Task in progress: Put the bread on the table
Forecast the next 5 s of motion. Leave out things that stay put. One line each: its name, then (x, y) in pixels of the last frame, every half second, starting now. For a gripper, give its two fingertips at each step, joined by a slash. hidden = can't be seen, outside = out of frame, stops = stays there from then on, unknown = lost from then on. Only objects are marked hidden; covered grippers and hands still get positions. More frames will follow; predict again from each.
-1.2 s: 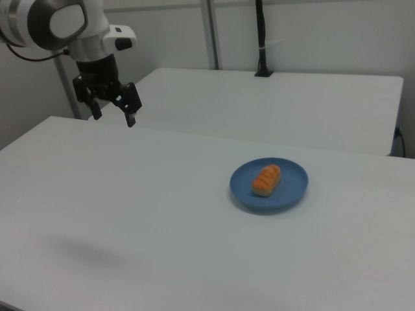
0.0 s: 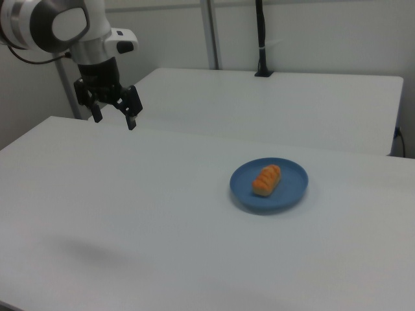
golden bread loaf: (267, 180) (267, 180) (267, 180) (267, 180) (267, 180) (267, 180) (267, 180) (267, 180) (258, 164) (248, 144) (195, 138)
gripper: (131, 127)/(100, 121) (155, 129)/(125, 124) (197, 130)/(166, 127) (243, 141)/(212, 138) (270, 153)/(240, 150) (281, 163)/(253, 159) (280, 174)/(253, 169) (278, 181)/(252, 178) (271, 184)/(260, 183) (265, 156)/(254, 156) (204, 130)/(191, 129)

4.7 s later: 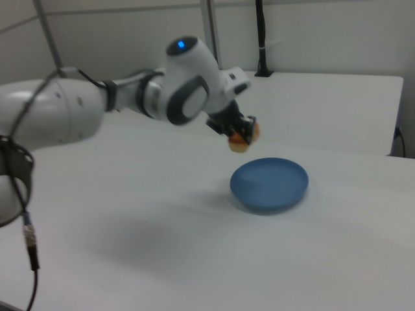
golden bread loaf: (244, 137) (168, 139) (91, 142) (51, 160) (28, 187) (9, 210) (10, 215) (12, 219) stops
gripper: (250, 142)/(238, 142) (175, 129)/(162, 129) (99, 139)/(85, 139) (28, 169)/(13, 170) (8, 198)/outside (10, 216)/outside (15, 226)/(3, 227) (21, 224)/outside (38, 196)/(13, 196) (66, 162)/(45, 157) (82, 136)/(64, 126)

